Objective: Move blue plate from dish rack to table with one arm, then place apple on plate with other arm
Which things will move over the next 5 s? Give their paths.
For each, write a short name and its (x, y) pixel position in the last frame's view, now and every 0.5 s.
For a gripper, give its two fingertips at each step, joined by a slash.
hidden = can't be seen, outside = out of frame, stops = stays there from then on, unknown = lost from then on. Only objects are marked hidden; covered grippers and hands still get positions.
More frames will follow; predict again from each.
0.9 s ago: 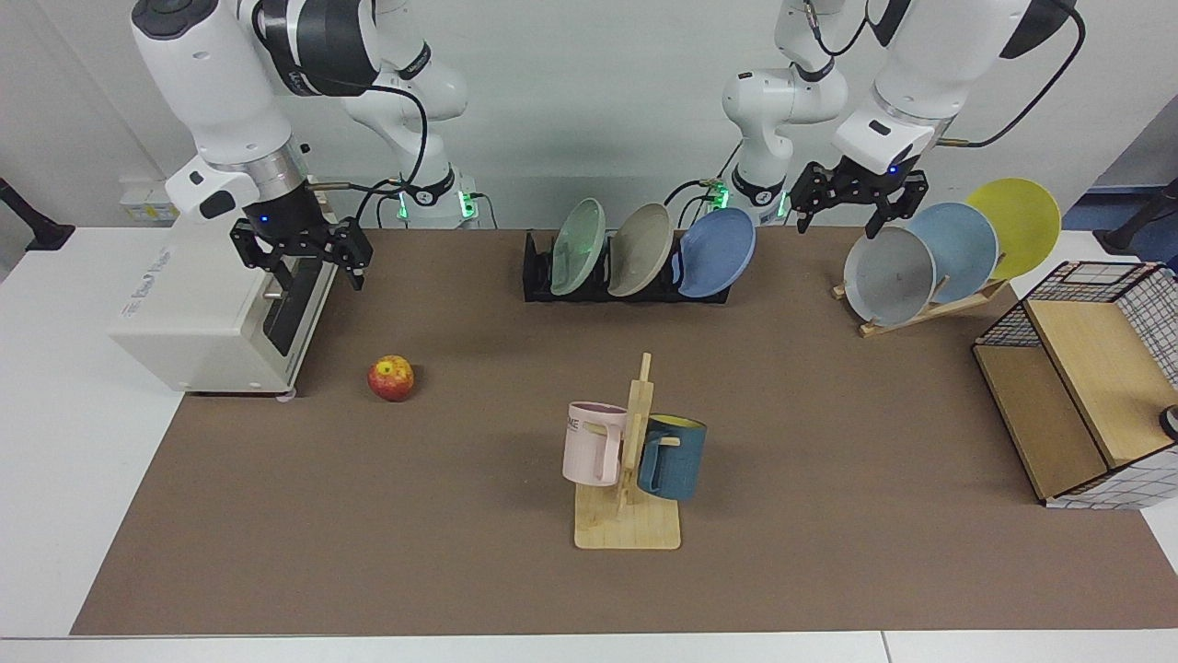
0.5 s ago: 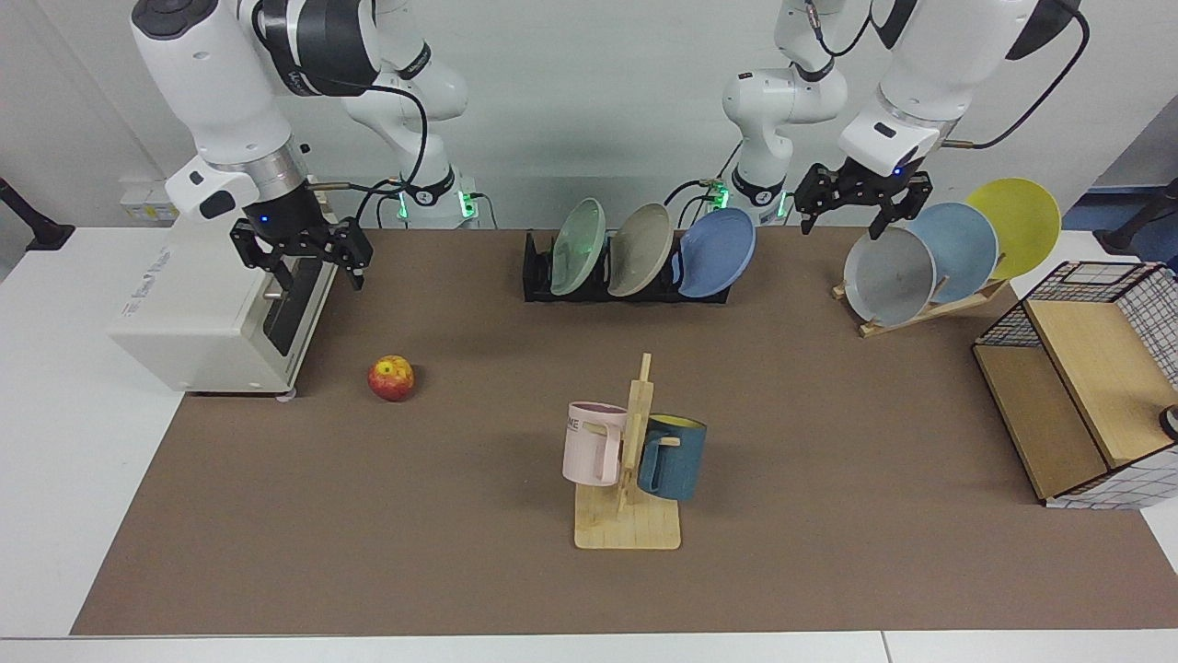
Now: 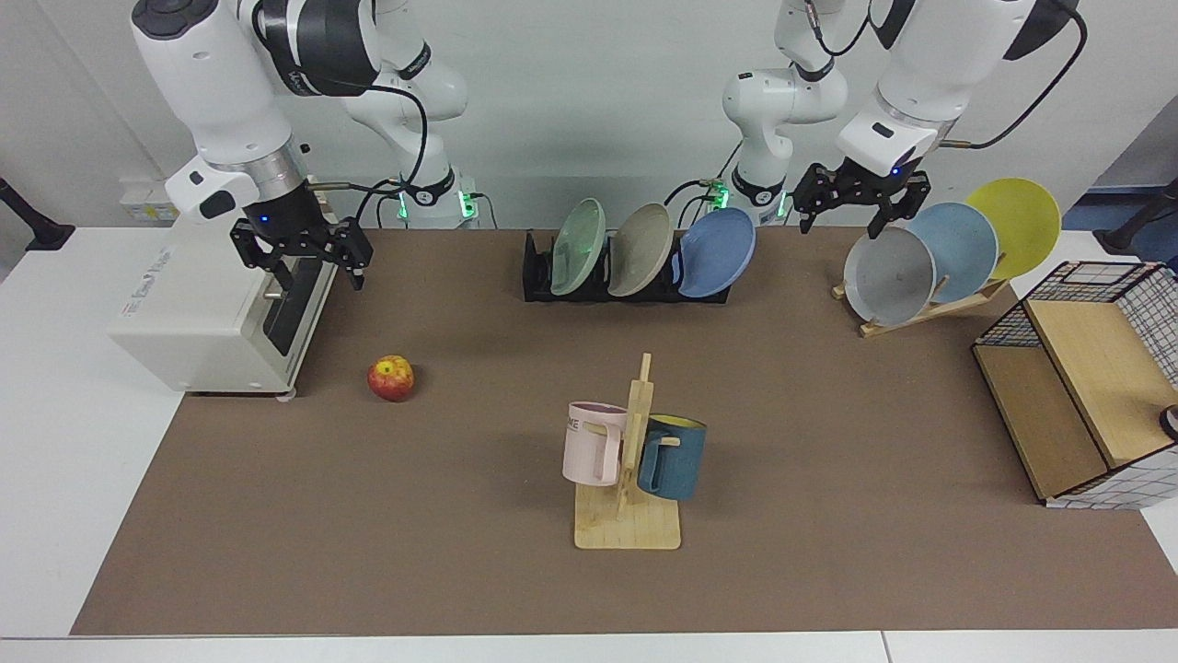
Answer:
blue plate: (714, 252) (714, 252) (714, 252) (711, 251) (727, 239) (747, 250) (692, 315) (673, 359) (647, 366) (614, 363) (609, 363)
red apple: (390, 378) (390, 378) (390, 378) (390, 378) (390, 378) (390, 378) (381, 370) (367, 346) (376, 335) (387, 334) (432, 327)
robot's left gripper: (805, 231)/(868, 235) (775, 217)/(831, 222) (724, 243)/(771, 249) (722, 246)/(747, 250) (746, 232)/(751, 233) (779, 245)/(784, 246) (729, 314)/(733, 316) (711, 362)/(714, 363) (683, 371)/(687, 373) (655, 356)/(668, 361) (691, 320)/(714, 328)
robot's right gripper: (293, 288)/(358, 288) (317, 303)/(381, 300) (357, 355)/(414, 353) (367, 373)/(420, 371) (364, 386)/(414, 386) (376, 386)/(416, 386) (369, 378)/(410, 378) (351, 355)/(397, 354) (361, 344)/(407, 341) (369, 343)/(415, 340) (406, 338)/(452, 334)

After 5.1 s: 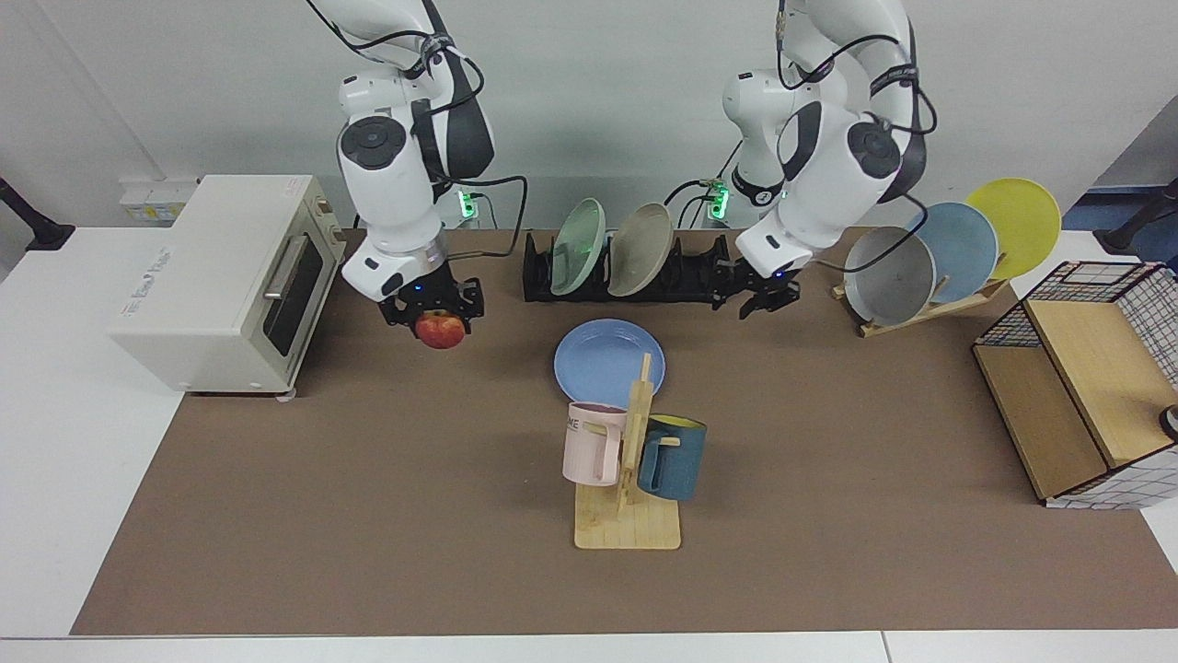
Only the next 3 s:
red apple: (440, 326) (540, 321) (597, 337) (607, 354) stops
robot's left gripper: (711, 310)/(736, 318) (774, 254)/(834, 266) (790, 239)/(853, 249) (791, 239)/(854, 249) (821, 242)/(884, 249) stops
robot's right gripper: (420, 336)/(466, 332) (522, 327)/(565, 326) (584, 343)/(624, 346) (588, 355)/(628, 359) (576, 345)/(626, 351) (472, 356)/(530, 354) (365, 347)/(426, 340)

